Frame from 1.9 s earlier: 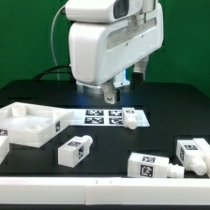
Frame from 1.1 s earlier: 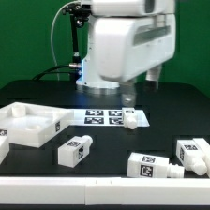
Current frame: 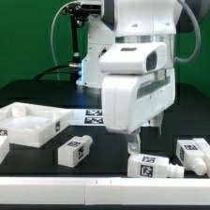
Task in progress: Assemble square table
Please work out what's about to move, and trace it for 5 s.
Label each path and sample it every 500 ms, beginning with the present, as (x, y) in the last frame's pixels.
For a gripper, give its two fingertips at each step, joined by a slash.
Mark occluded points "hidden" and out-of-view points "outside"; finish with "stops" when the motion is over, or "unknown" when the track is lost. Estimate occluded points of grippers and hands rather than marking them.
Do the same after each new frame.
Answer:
white table leg: (154, 167) (154, 167) (155, 166) (163, 146) (172, 127) (180, 108) (180, 108) (176, 110) (171, 114) (167, 119) (163, 123)
gripper: (137, 152)/(152, 139) (134, 172)/(149, 158) (138, 168)/(145, 162) (146, 138)/(150, 134) (146, 130)/(149, 128) (168, 109)/(170, 107) (167, 113)/(167, 111) (166, 109)/(164, 107) (170, 117)/(164, 115) (163, 123)/(157, 120) (159, 126)/(153, 123)

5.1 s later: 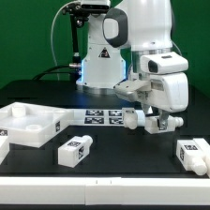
white table leg: (75, 151) (75, 151) (75, 151) (75, 151) (75, 151) (73, 151) (72, 150) (76, 143) (81, 122) (94, 111) (96, 112)
gripper: (161, 126)/(152, 123) (155, 113)/(139, 106) (147, 115)/(131, 107) (127, 115)/(108, 105) (106, 128)/(85, 115) (92, 153)/(72, 137) (84, 156)/(67, 141) (82, 149)/(73, 142) (91, 117)/(81, 112) (99, 114)/(88, 109) (104, 111)/(93, 107)

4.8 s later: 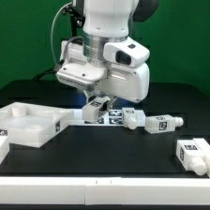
white table leg: (96, 109) (97, 117) (98, 122) stops
gripper: (104, 109)/(93, 105) (106, 120)/(95, 116) (106, 122)/(95, 118) (111, 107)/(87, 96) (123, 112)/(102, 97) (126, 115)/(110, 100) (126, 121)/(119, 104) (127, 123)/(126, 106) (123, 131)/(132, 111) (149, 140)/(168, 124) (156, 145)/(174, 128)

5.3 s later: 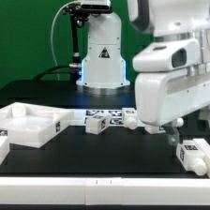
white table leg: (191, 156) (191, 157) (190, 158) (190, 159) (190, 159) (190, 159) (190, 160) (179, 160) (160, 161) (155, 161) (155, 161)
gripper: (176, 143)/(198, 131) (173, 154)/(194, 142) (167, 159)/(188, 147) (148, 160)/(168, 149) (149, 149)/(171, 137) (169, 158)/(190, 145) (168, 167)/(189, 153) (160, 164)/(180, 153) (127, 163)/(149, 153) (131, 160)/(155, 149) (149, 163)/(174, 151)

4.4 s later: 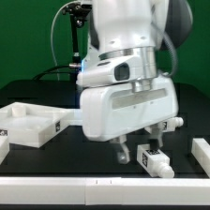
white table leg: (155, 161) (155, 161) (155, 161) (171, 133) (181, 114) (198, 109) (205, 115) (199, 121) (194, 124) (193, 130) (193, 132)
gripper: (125, 163)/(148, 153) (150, 158)/(175, 147) (145, 173)/(170, 161) (157, 161)/(167, 156) (181, 113)/(188, 111) (203, 111)/(208, 109) (206, 117)/outside (200, 125)/(206, 122) (194, 129)/(201, 126) (188, 132)/(200, 127) (183, 129)/(199, 122)

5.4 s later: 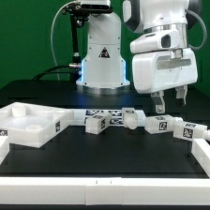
white square tabletop: (30, 123) (30, 123) (30, 123) (30, 123) (30, 123) (30, 123) (30, 123) (30, 123) (30, 123) (32, 123) (34, 114)
gripper: (164, 112)/(179, 108) (155, 111)/(168, 106) (115, 103)/(132, 98) (81, 103)/(104, 98) (74, 105)/(98, 98) (38, 109)/(61, 101) (17, 113)/(38, 105) outside/(10, 116) outside/(12, 129) (1, 137)/(5, 134) (1, 129)/(2, 128)

